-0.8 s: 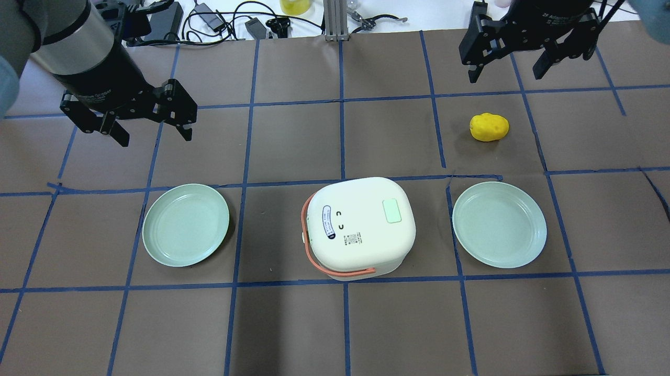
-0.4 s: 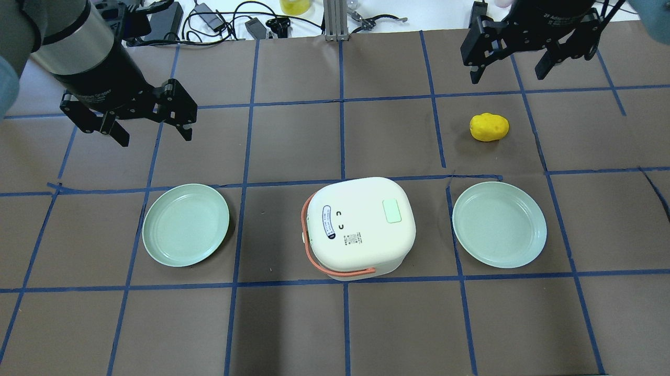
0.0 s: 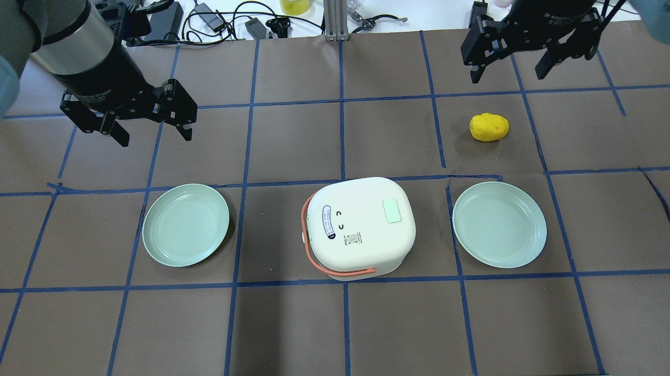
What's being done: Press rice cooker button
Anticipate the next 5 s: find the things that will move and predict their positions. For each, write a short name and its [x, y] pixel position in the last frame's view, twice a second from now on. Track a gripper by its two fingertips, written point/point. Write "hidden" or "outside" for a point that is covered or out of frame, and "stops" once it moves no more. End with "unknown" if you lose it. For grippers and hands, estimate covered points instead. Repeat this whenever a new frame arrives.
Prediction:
robot's right gripper: [476, 78]/[537, 74] [475, 78]/[536, 74] [474, 79]/[534, 75] [457, 101]/[499, 101] [421, 168]/[422, 168] [397, 202]/[397, 202] [395, 209]/[395, 209] [395, 211]/[395, 211] [396, 207]/[396, 207] [399, 156]/[438, 156] [458, 91]/[517, 94]

